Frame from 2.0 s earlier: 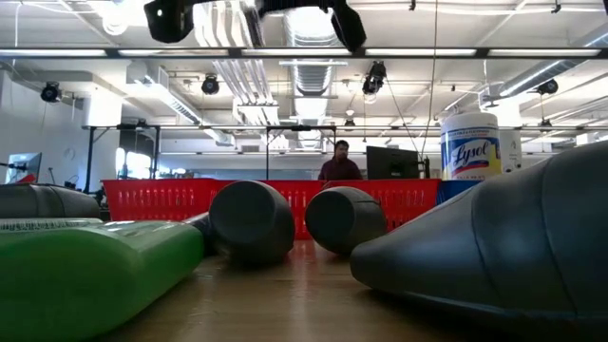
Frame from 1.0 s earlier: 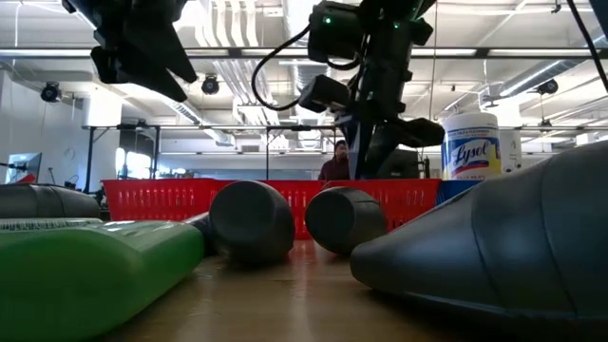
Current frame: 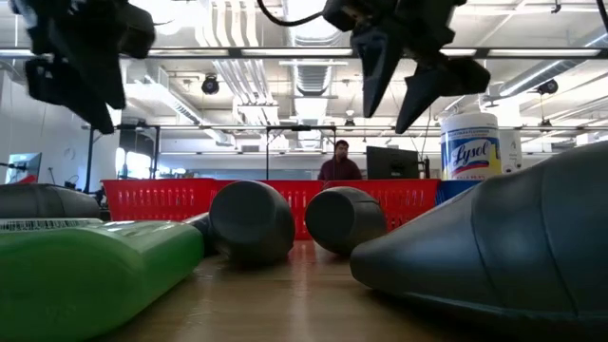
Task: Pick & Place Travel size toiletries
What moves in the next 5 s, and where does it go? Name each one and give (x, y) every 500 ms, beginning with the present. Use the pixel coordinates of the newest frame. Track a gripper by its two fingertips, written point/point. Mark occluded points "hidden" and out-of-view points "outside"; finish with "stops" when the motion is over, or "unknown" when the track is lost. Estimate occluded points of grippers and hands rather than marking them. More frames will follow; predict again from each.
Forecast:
gray taped bottle: (40, 204) (40, 204) (34, 205) (92, 177) (151, 150) (171, 158) (167, 189) (163, 215) stops
gray taped bottle: (251, 222) (251, 222) (251, 222) (251, 222) (251, 222) (251, 222) (251, 222) (251, 222) (251, 222) (246, 222) (220, 222)
green shampoo bottle: (81, 276) (81, 276) (81, 276) (81, 276) (81, 276) (81, 276) (81, 276) (81, 276) (81, 276) (85, 276) (106, 279)
silver tube with black cap: (190, 235) (190, 235) (190, 235) (190, 235) (190, 235) (190, 235) (190, 235) (190, 235) (190, 235) (184, 234) (154, 233)
robot's left gripper: (112, 125)/(122, 100) outside/(26, 128) outside/(21, 207) outside (141, 134)/(164, 114) (176, 174)/(199, 166) (176, 178)/(210, 164) (167, 136)/(189, 105) (170, 144)/(207, 107) (234, 190)/(295, 169) (211, 242)/(269, 241)
robot's right gripper: (369, 115)/(398, 130) (390, 109)/(420, 126) (389, 106)/(422, 126) (391, 107)/(421, 125) (390, 107)/(422, 125) (389, 107)/(423, 126) (391, 105)/(427, 127) (390, 104)/(433, 129) (447, 110)/(486, 130) (539, 99)/(566, 118) (566, 93)/(591, 115)

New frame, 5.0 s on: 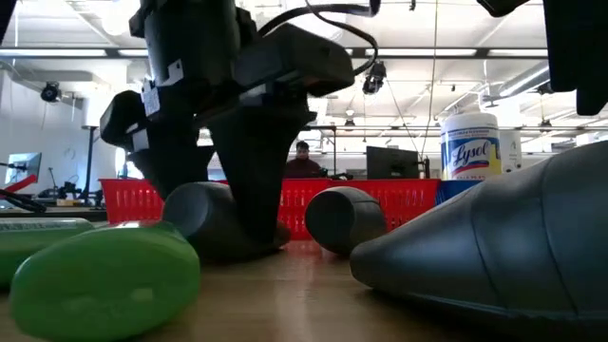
gray taped bottle: (220, 222) (218, 219) (192, 61) (174, 154) (163, 197) (160, 202) stops
gray taped bottle: (345, 220) (345, 220) (345, 220) (345, 220) (345, 220) (345, 220) (345, 220) (327, 203) (283, 161) (238, 119) (211, 128)
green shampoo bottle: (106, 279) (123, 279) stops
robot's left gripper: (211, 242)/(269, 241) (212, 239)/(247, 241) (189, 84)/(220, 67) (160, 171)/(194, 162) (198, 134)/(243, 105) (287, 132)/(346, 90) (320, 175)/(400, 153) (326, 222)/(408, 212) (335, 234)/(383, 228) (227, 72)/(259, 57) (186, 172)/(218, 163)
robot's right gripper: (566, 93)/(591, 115) (558, 94)/(581, 115) (533, 97)/(554, 114) (509, 94)/(532, 112) (502, 94)/(529, 113) (561, 93)/(579, 108) outside outside outside outside outside

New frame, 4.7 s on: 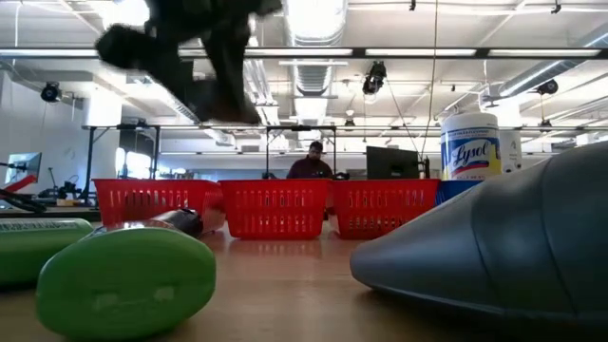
gray taped bottle: (220, 102) (205, 146) (190, 190) stops
gray taped bottle: (532, 239) (532, 239) (532, 239) (532, 239) (532, 239) (532, 239) (532, 239) (501, 232) (379, 175) (200, 77) (181, 119)
robot's left gripper: (211, 119)/(242, 109) (184, 173)/(216, 164) (175, 171)/(233, 152) (212, 94)/(264, 32) (281, 3)/outside (429, 53)/(317, 25) (602, 146)/(519, 169) (579, 283)/outside (386, 144)/(344, 146) (174, 98)/(196, 82) (148, 159)/(178, 145)

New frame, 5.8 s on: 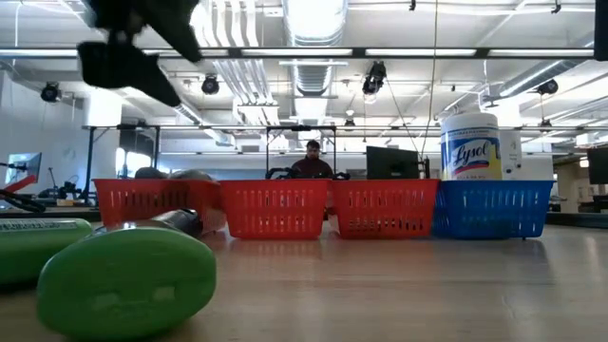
green shampoo bottle: (126, 279) (126, 279) (126, 279) (123, 280) (120, 280) (117, 280) (113, 280) stops
green shampoo bottle: (25, 251) (25, 251) (24, 251) (18, 252) (13, 254) (9, 255) stops
silver tube with black cap: hidden hidden (10, 218) (21, 216) (33, 213) (97, 192) (239, 143) (274, 204) (275, 222) stops
robot's left gripper: (183, 100)/(204, 59) (39, 152)/(13, 94) outside/(2, 185) outside outside (102, 115)/(112, 100) (272, 131)/(285, 124) (266, 159)/(293, 146) (169, 140)/(198, 118) (141, 216)/(197, 199) (155, 248)/(206, 243)
robot's right gripper: outside (591, 61)/outside (586, 62)/outside (595, 61)/outside (597, 63)/outside (596, 62)/outside (591, 63)/outside (590, 64)/outside (589, 63)/outside (596, 64)/outside (596, 65)/outside

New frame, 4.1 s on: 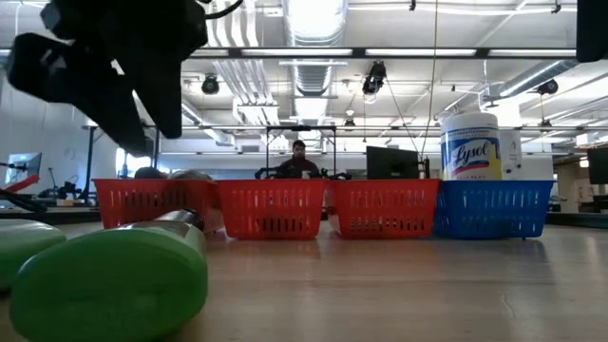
silver tube with black cap: (156, 230) (156, 230) (152, 230) (202, 164) (281, 107) (274, 164) (268, 221) stops
robot's left gripper: (151, 152)/(183, 131) (146, 220)/(205, 204) (156, 249)/(201, 246) (223, 167)/(248, 154) (302, 122)/(320, 115) (290, 160)/(314, 152) (278, 123)/(303, 107) (137, 65)/(123, 19) (66, 86)/(10, 51) (48, 76)/outside outside
robot's right gripper: (592, 64)/outside (595, 64)/outside (597, 67)/outside (595, 74)/outside (597, 82)/outside (595, 81)/outside outside outside (449, 22)/(531, 106) (488, 52)/outside (497, 48)/outside

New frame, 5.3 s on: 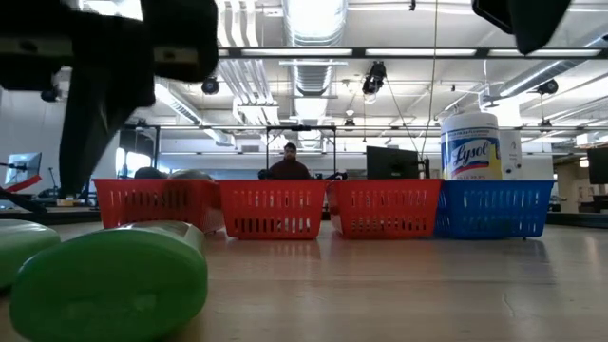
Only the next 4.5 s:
green shampoo bottle: (5, 255) (5, 255) (4, 227) (130, 87) (233, 2) (251, 2) (260, 2) (269, 1) (348, 41) (446, 92)
robot's left gripper: (65, 177)/outside (59, 268)/outside (30, 274)/outside (167, 65)/(105, 46) (256, 7)/outside outside outside outside outside (210, 40)/(199, 20)
robot's right gripper: (537, 53)/outside (598, 51)/outside (596, 56)/outside outside/(547, 63) outside/(376, 5) outside outside outside outside/(347, 1) (472, 97)/(492, 104)

